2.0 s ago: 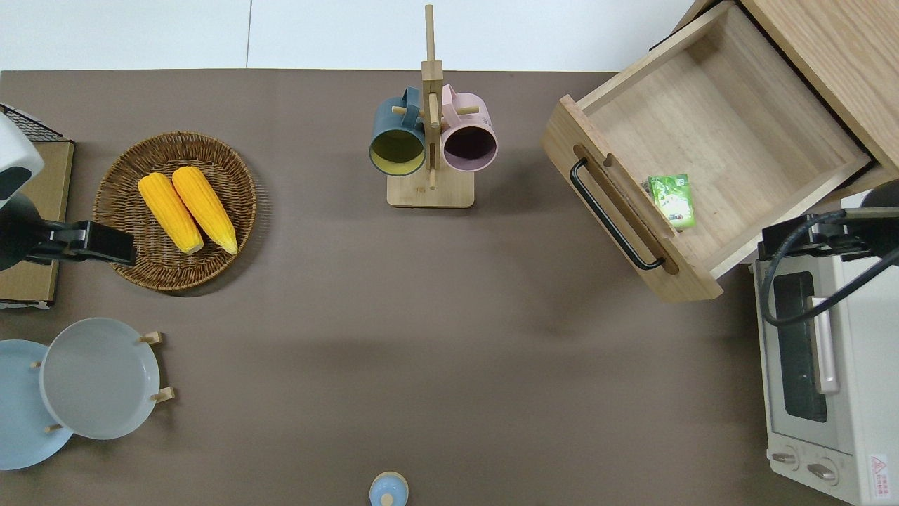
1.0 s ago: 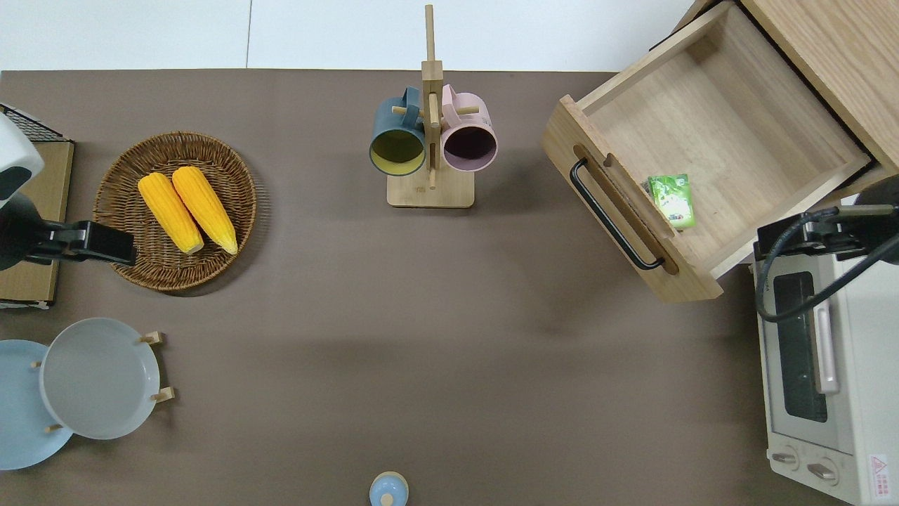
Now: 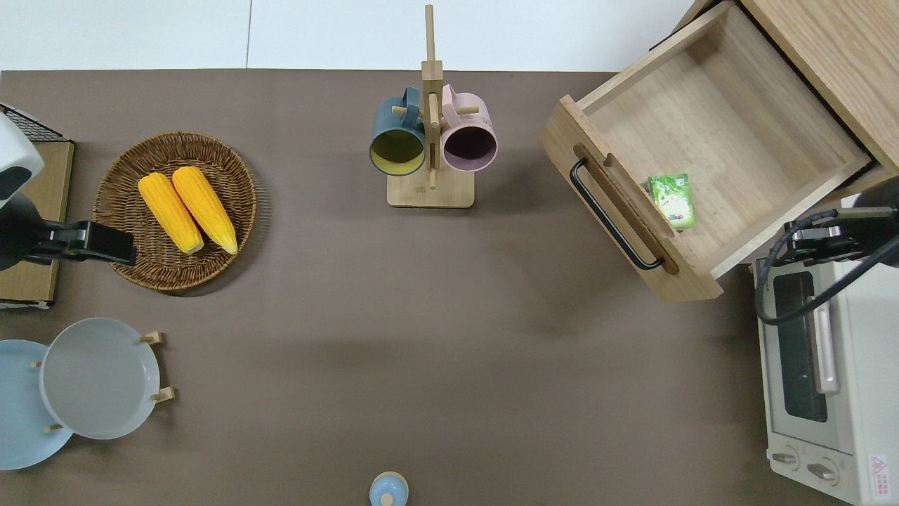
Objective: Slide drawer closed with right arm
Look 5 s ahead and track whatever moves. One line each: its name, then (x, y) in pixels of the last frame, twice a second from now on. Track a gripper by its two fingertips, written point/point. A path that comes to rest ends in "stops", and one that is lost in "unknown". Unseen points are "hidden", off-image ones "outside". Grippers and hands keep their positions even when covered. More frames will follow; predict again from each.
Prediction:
wooden drawer with black handle: (707, 155) (707, 155) (707, 155) (707, 155) (707, 155) (707, 155) (707, 155) (707, 155) (709, 153) (726, 141) (756, 120)
right gripper: (781, 239)/(777, 256) (790, 242)/(785, 259) (791, 245)/(788, 260) (727, 241)/(727, 255) (663, 238)/(667, 251) (611, 225)/(617, 236) (604, 210)/(611, 220) (607, 209)/(614, 218) (618, 204)/(625, 214) (638, 191)/(645, 201) (667, 171)/(674, 181)

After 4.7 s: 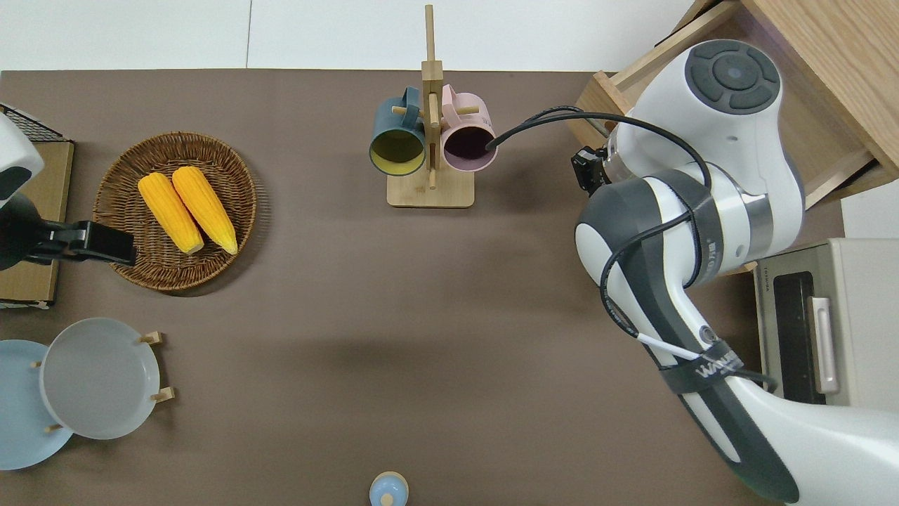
wooden drawer with black handle: (739, 132) (770, 110) (798, 90) (825, 70) (839, 60) (852, 51) stops
right gripper: (650, 183)/(657, 193) (682, 160)/(689, 170) (712, 140)/(719, 150) (741, 121)/(748, 131) (756, 112)/(763, 122) (769, 105)/(776, 114) (757, 115)/(764, 125) (743, 126)/(750, 136) (730, 140)/(737, 150) (731, 174)/(735, 185) (732, 215)/(730, 229)

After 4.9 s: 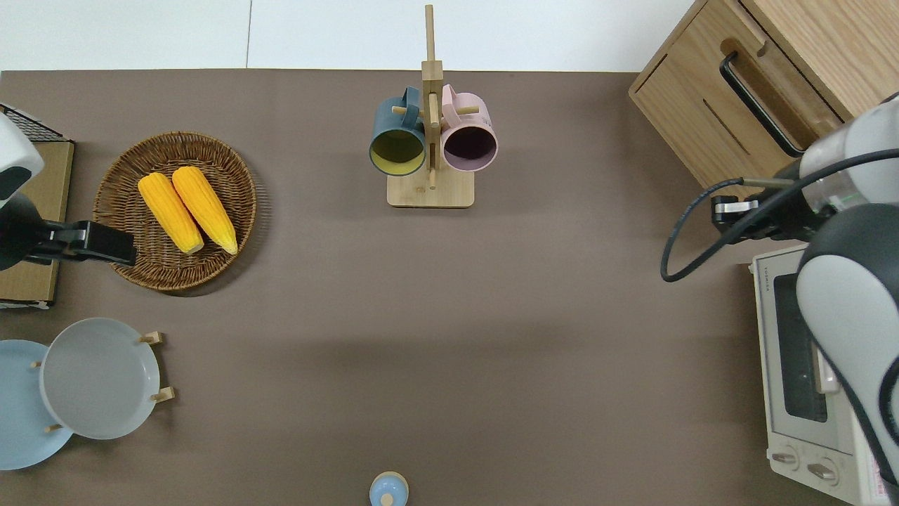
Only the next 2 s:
right gripper: (733, 214)/(732, 228) (720, 223)/(719, 237) (708, 230)/(707, 245) stops

